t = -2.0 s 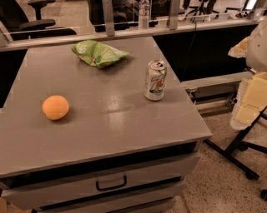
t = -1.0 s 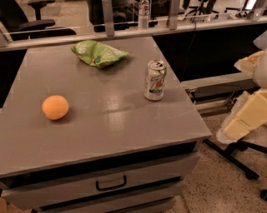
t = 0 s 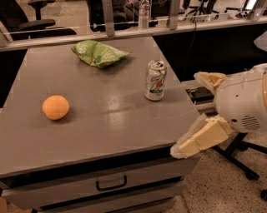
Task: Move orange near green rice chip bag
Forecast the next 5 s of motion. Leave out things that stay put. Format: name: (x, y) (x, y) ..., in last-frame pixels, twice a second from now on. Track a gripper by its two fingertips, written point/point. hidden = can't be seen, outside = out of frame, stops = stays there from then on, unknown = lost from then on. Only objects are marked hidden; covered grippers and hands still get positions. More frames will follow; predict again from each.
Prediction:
orange: (55, 107) (55, 107) (55, 107) (55, 107) (55, 107) (55, 107) (55, 107) (55, 107) (56, 106) (58, 101) (61, 91)
robot gripper: (174, 154)/(196, 76) (159, 153)/(186, 77) (126, 153)/(161, 81) (91, 153)/(136, 87) (59, 148)/(112, 89) (41, 144)/(95, 88) (31, 141)/(83, 89) (30, 135)/(80, 87) (37, 122)/(74, 86) (45, 107)/(69, 84) (48, 96)/(69, 77)

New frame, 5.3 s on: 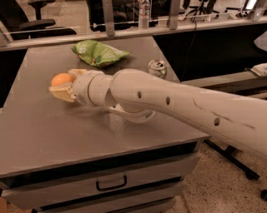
orange: (63, 85) (70, 84) (76, 82) (76, 79) (79, 75) (84, 72) (86, 71) (87, 69) (87, 68) (88, 68) (87, 65)
robot gripper: (50, 89)/(70, 72) (56, 87)/(77, 72) (63, 84)/(85, 72) (63, 82)/(85, 69) (66, 78)/(88, 65) (71, 74)/(93, 62) (73, 73)/(95, 61) (74, 71)/(96, 59) (72, 70)/(99, 57) (69, 69)/(102, 55) (59, 75)/(112, 51)

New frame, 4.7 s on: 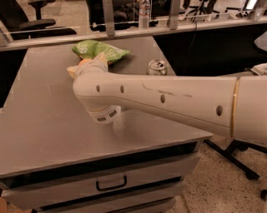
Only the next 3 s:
robot gripper: (68, 69)/(103, 54) (58, 75)/(113, 50) (53, 76)/(114, 48) (50, 81)/(114, 43) (50, 92)/(115, 45) (51, 103)/(116, 57) (53, 115)/(118, 68)

